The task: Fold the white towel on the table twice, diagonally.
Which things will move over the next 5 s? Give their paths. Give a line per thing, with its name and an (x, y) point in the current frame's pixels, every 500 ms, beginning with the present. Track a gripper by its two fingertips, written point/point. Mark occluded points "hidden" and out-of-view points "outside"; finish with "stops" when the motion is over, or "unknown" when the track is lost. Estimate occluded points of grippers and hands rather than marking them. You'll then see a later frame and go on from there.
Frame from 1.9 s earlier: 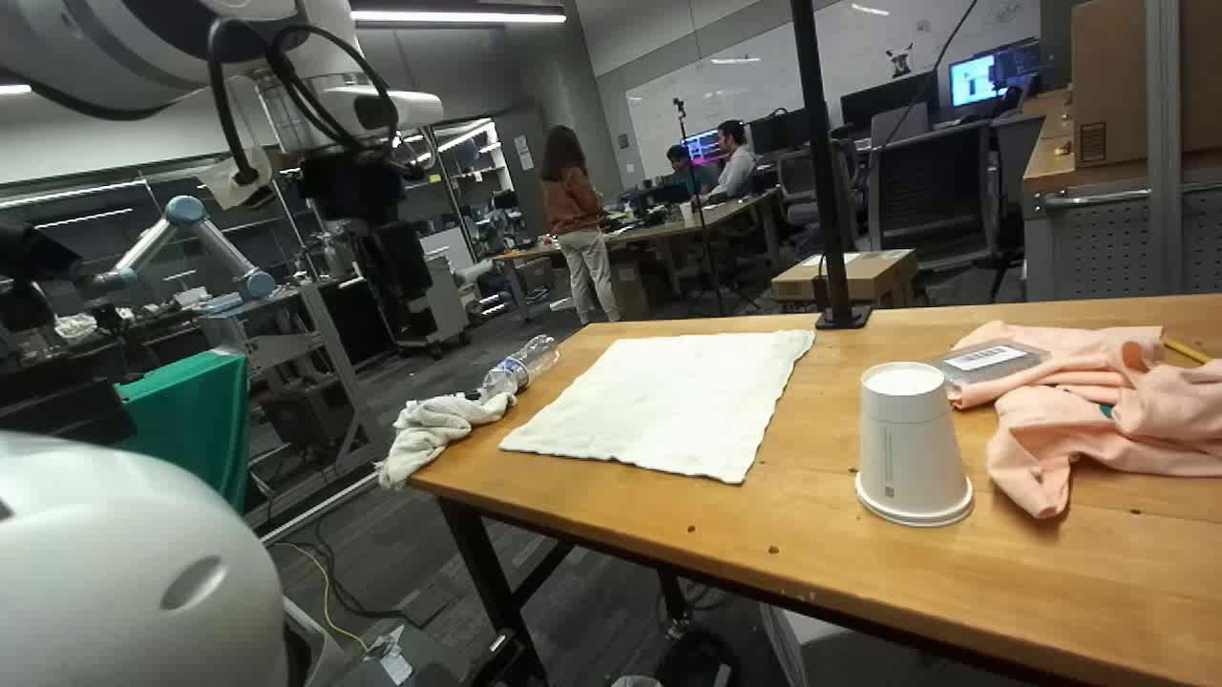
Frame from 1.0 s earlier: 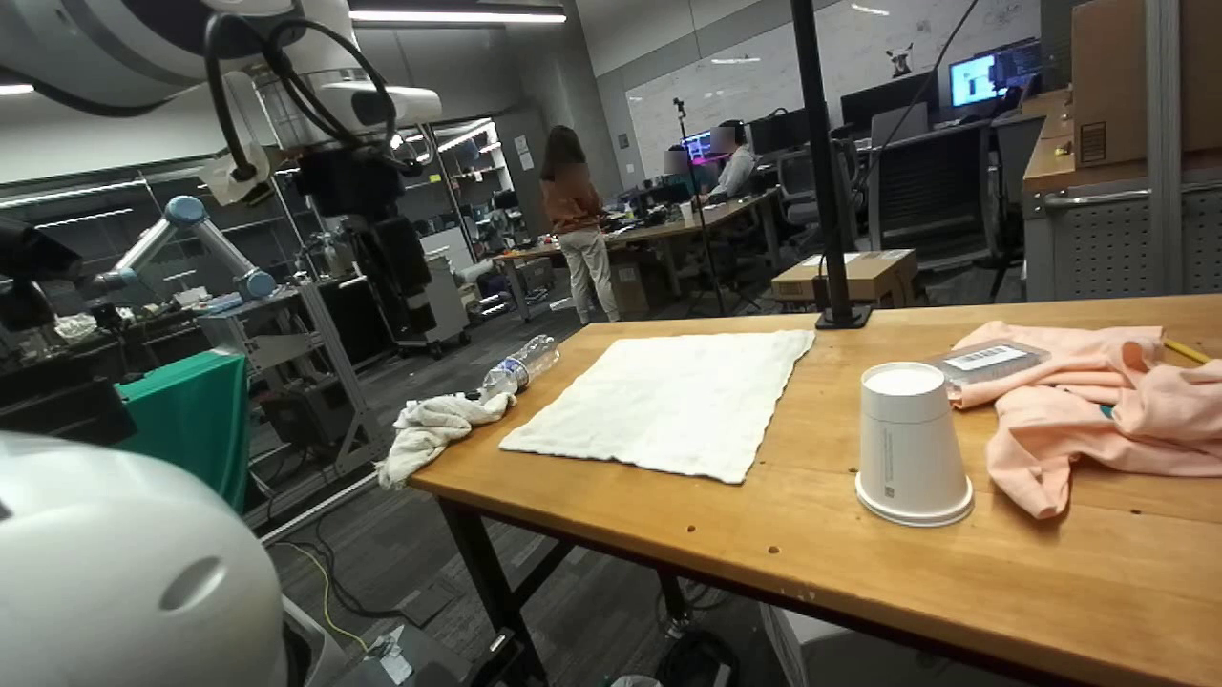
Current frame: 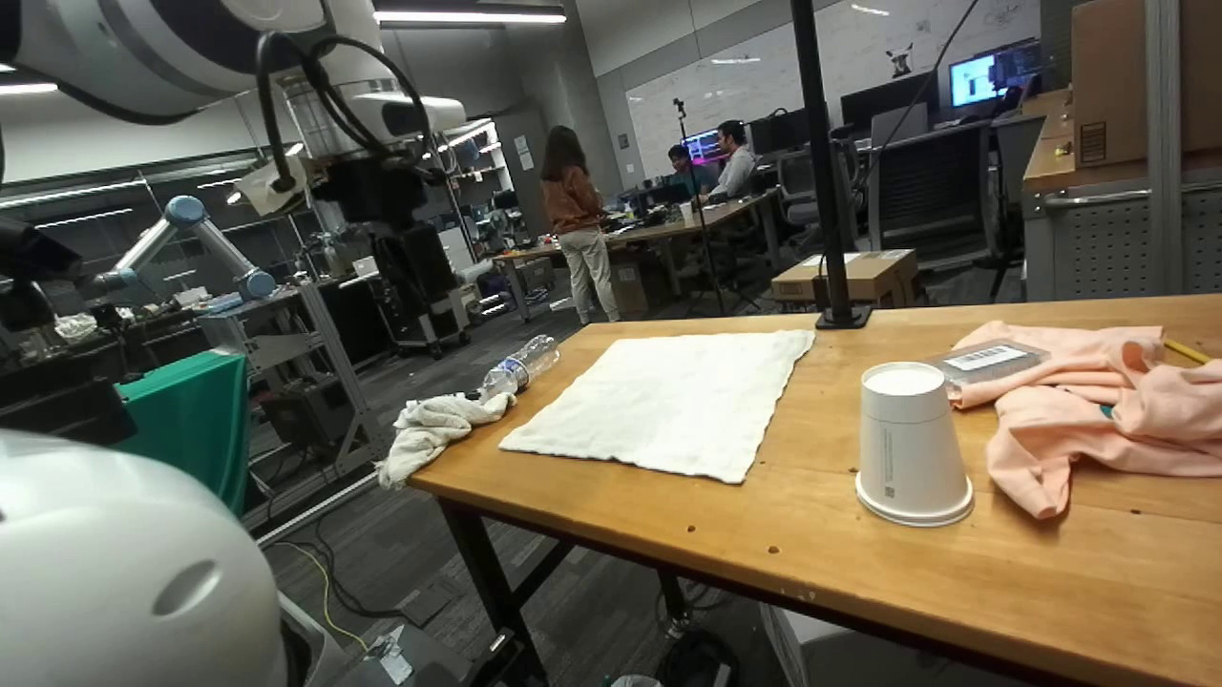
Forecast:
gripper: (450, 333)/(419, 318) (539, 333)/(499, 312) (624, 333)/(576, 315) (672, 361)/(620, 343) (703, 390)/(651, 366) (723, 411)/(674, 381) (726, 435)/(683, 400) (729, 455)/(688, 418) (727, 472)/(688, 433) (723, 493)/(687, 453) (722, 492)/(696, 460)

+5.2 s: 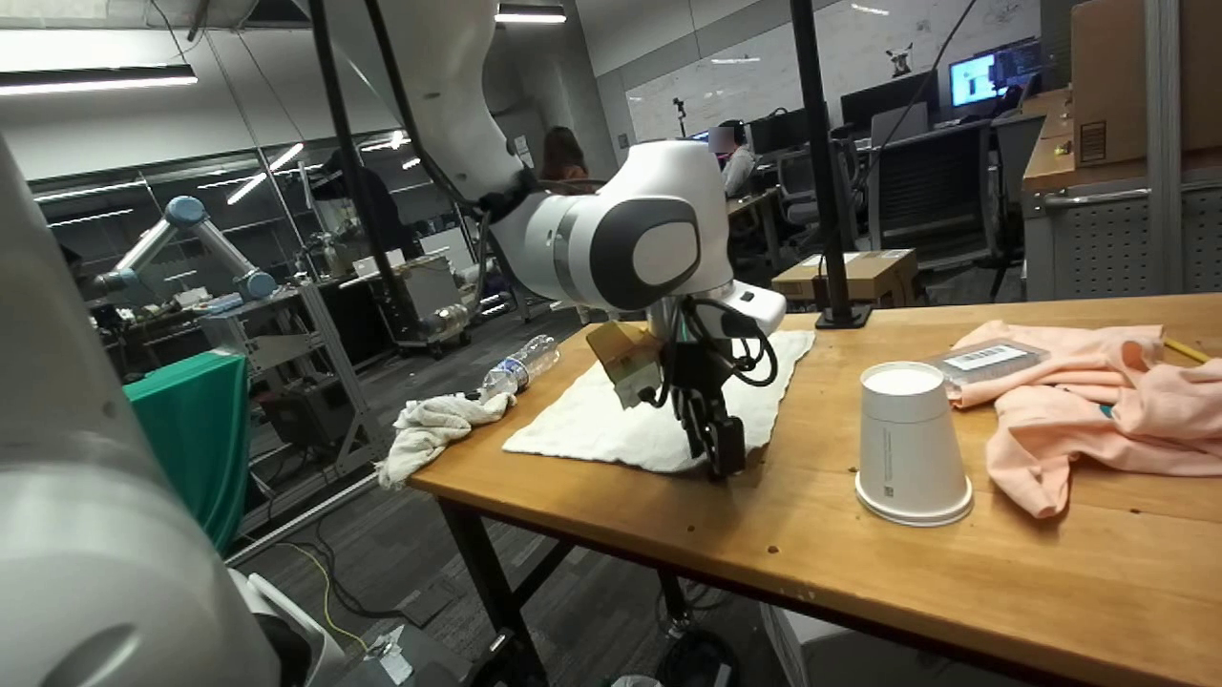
white square towel: (664, 399) (668, 400) (667, 396) (662, 386) (652, 375) (634, 369) stops
gripper: (718, 485)/(701, 463) (719, 474)/(715, 470) (729, 422)/(724, 420) (686, 359)/(683, 357) (646, 326)/(644, 325) (607, 299)/(606, 297) (591, 317)/(589, 315) (591, 336)/(581, 328) (593, 320)/(578, 307) (642, 300)/(621, 293) (695, 294)/(670, 290)

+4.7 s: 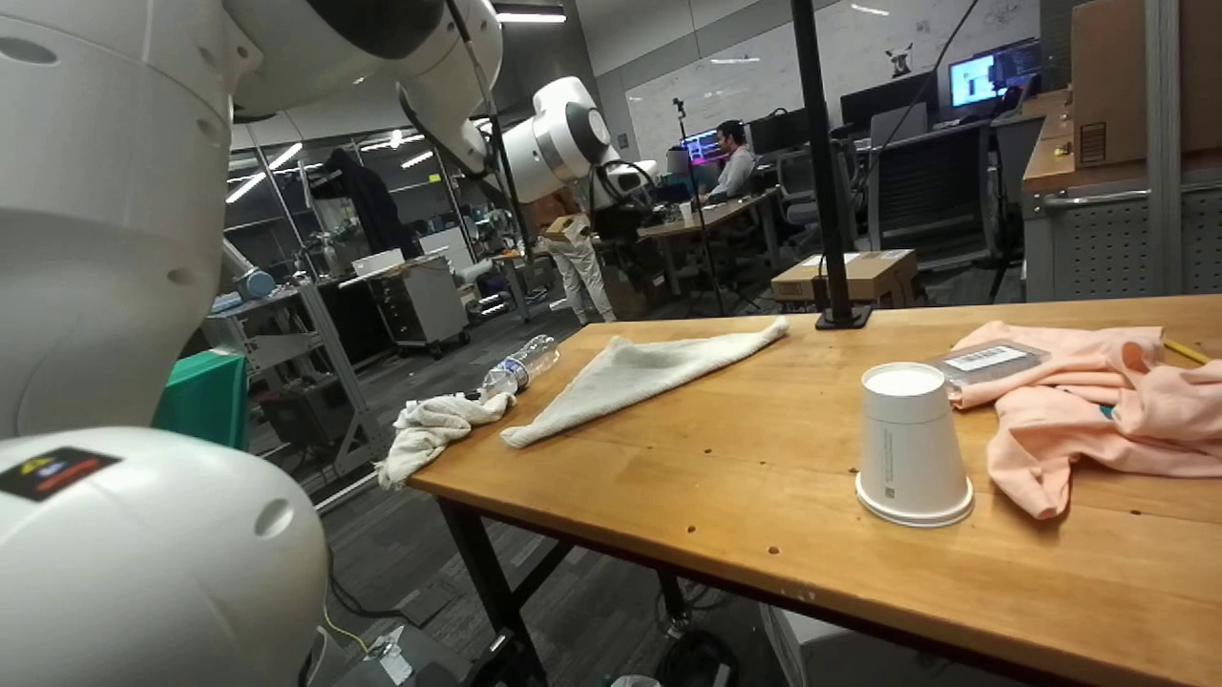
gripper: (663, 296)/(641, 291) (707, 294)/(681, 291) (732, 296)/(704, 293) (745, 299)/(715, 296) (766, 307)/(736, 304) (767, 324)/(738, 318) (767, 338)/(739, 330) (767, 344)/(744, 336) (748, 341)/(741, 338) (719, 330)/(716, 329) (683, 300)/(680, 299)

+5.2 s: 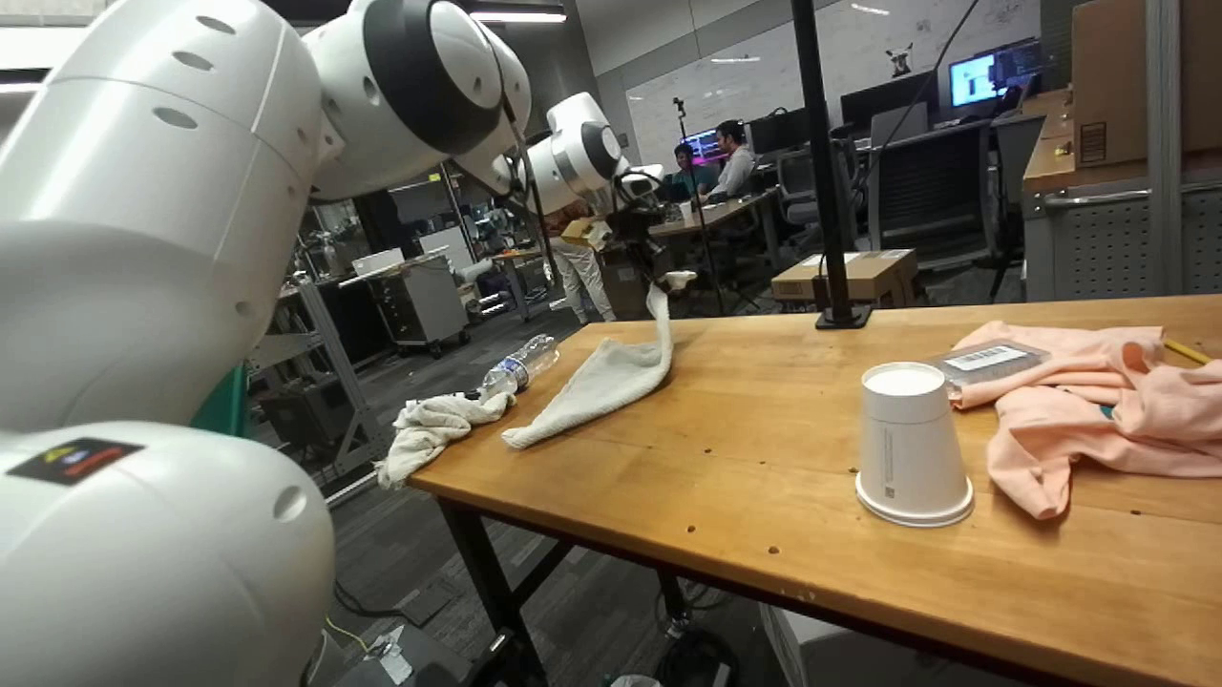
white square towel: (607, 376) (598, 378) (592, 386) (578, 397) (564, 405) stops
gripper: (665, 291)/(662, 291) (605, 308)/(603, 307) (575, 342)/(573, 341) (544, 380)/(543, 377) (525, 401)/(524, 398) (527, 408)/(523, 394) (527, 410)/(522, 388) (518, 406)/(515, 378) (501, 388)/(500, 356) stops

